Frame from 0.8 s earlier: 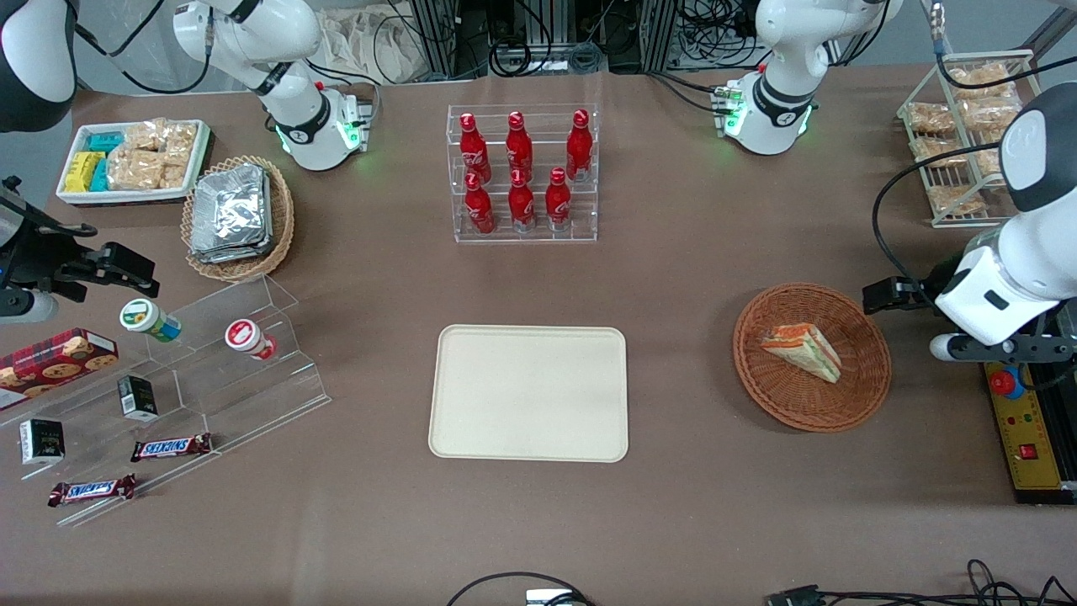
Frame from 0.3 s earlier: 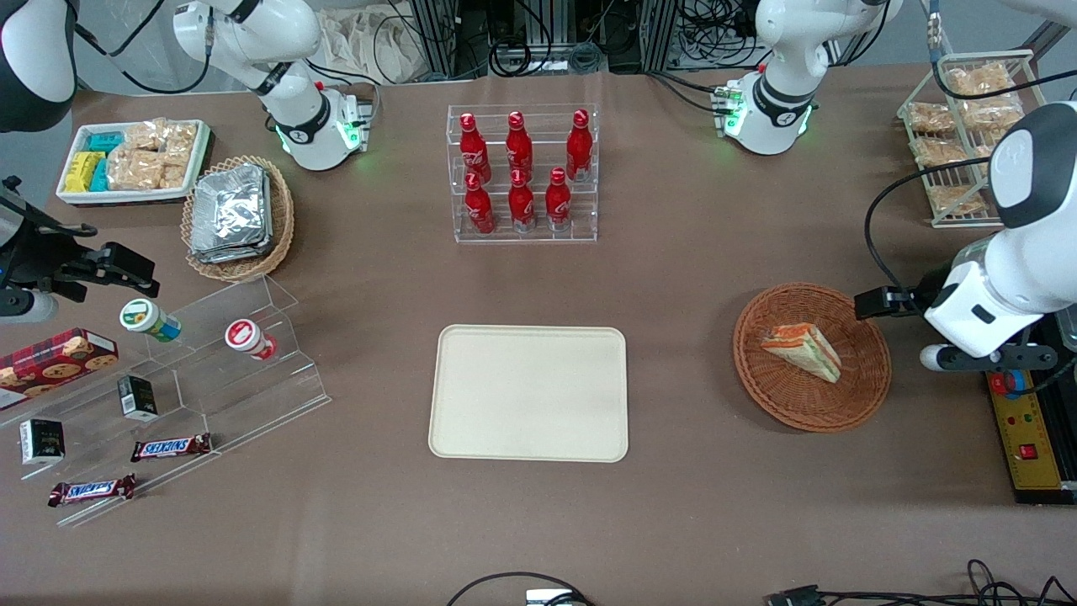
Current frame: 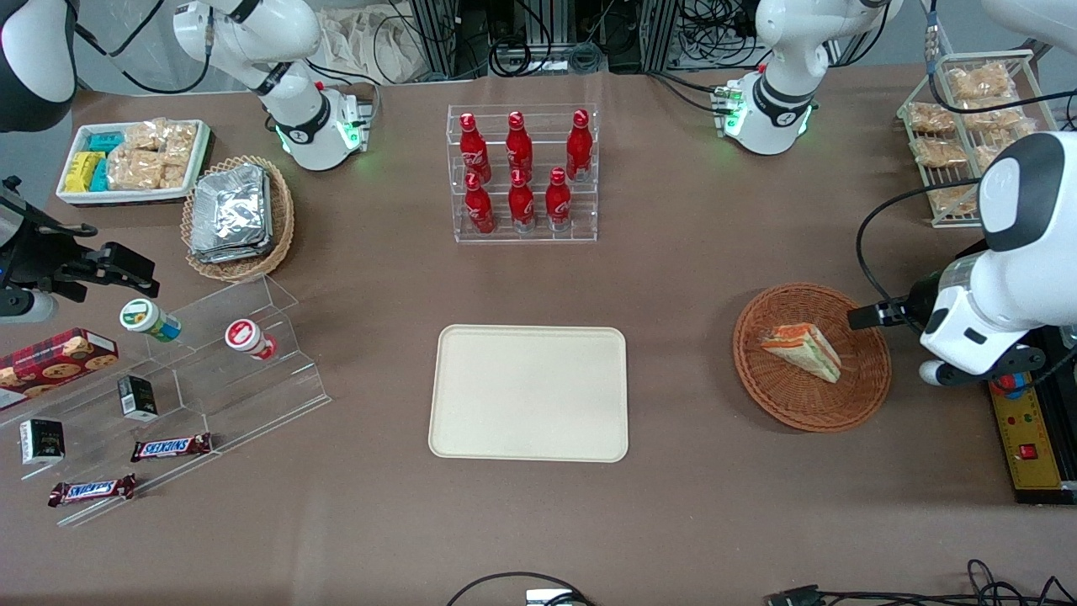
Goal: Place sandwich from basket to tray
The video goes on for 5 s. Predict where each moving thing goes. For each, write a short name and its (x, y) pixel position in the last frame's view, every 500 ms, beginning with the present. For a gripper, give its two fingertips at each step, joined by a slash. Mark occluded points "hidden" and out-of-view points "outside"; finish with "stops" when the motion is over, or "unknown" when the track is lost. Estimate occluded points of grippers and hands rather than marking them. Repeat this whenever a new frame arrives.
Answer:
wrapped triangular sandwich: (804, 350) (804, 350) (804, 350) (804, 350) (804, 350) (825, 346) (797, 358) (730, 353) (680, 340) hidden hidden
gripper: (853, 321)/(910, 309) (827, 353)/(862, 316) (809, 360)/(833, 321) (800, 361)/(818, 321) (797, 360)/(809, 332) (821, 348)/(829, 335) (810, 357)/(818, 349) (721, 357)/(729, 356) (637, 354)/(645, 354) (605, 363)/(612, 364) (604, 366)/(613, 366)

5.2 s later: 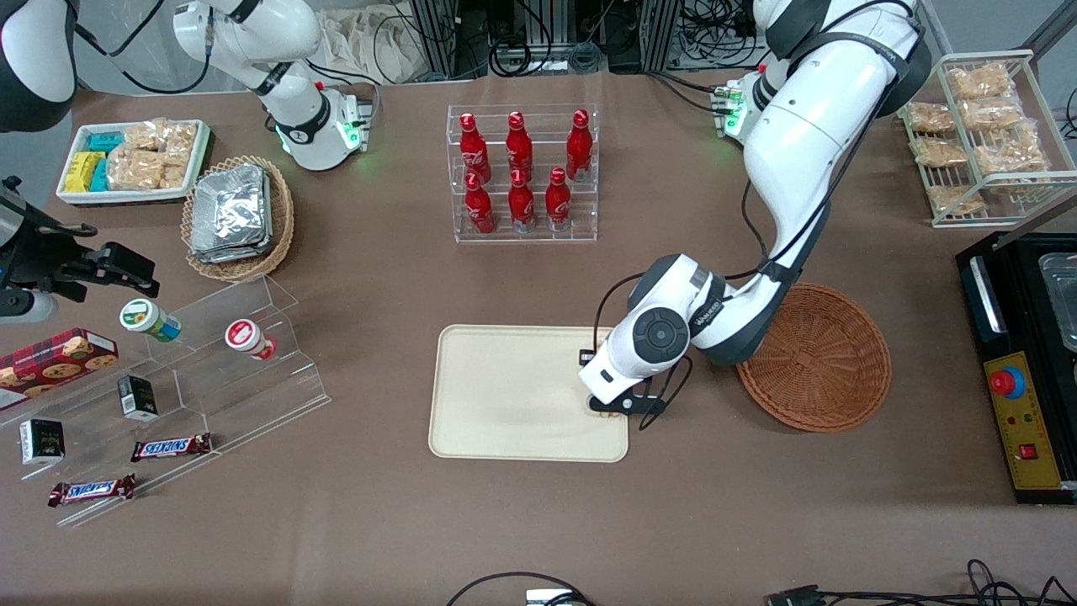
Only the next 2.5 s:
gripper: (600, 366)/(617, 366) (589, 366)/(629, 368) (592, 366)/(640, 368) (646, 335)/(699, 335) (735, 294)/(796, 299) (841, 280)/(905, 286)

